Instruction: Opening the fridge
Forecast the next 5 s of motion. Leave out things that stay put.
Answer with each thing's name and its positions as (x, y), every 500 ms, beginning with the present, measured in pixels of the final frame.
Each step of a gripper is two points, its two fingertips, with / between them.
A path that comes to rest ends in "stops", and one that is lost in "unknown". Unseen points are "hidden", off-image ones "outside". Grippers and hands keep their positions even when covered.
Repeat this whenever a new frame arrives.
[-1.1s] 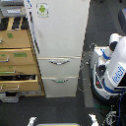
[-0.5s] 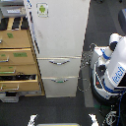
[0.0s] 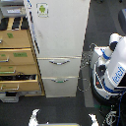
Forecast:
robot's right gripper: (41, 110)/(48, 120) (46, 91)/(53, 99) (47, 74)/(54, 80) (41, 63)/(50, 67) (37, 55)/(47, 58) (34, 47)/(43, 50) (30, 41)/(40, 44) (30, 37)/(39, 40) (29, 36)/(38, 36) (32, 34)/(38, 34) (33, 36)/(37, 36)

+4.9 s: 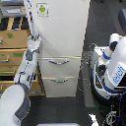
white fridge door: (58, 27) (58, 27) (57, 28) (58, 32) (58, 36) (61, 41) (67, 45) (75, 49) (84, 51) (91, 51) (99, 47)
robot's right gripper: (33, 35)/(37, 36) (34, 36)/(36, 37) (33, 38)/(35, 38) (33, 50)/(35, 51) (49, 61)/(49, 61) (50, 69)/(50, 72) (39, 62)/(42, 69) (36, 54)/(40, 65) (54, 56)/(60, 63) (70, 61)/(77, 68) (83, 58)/(90, 67)

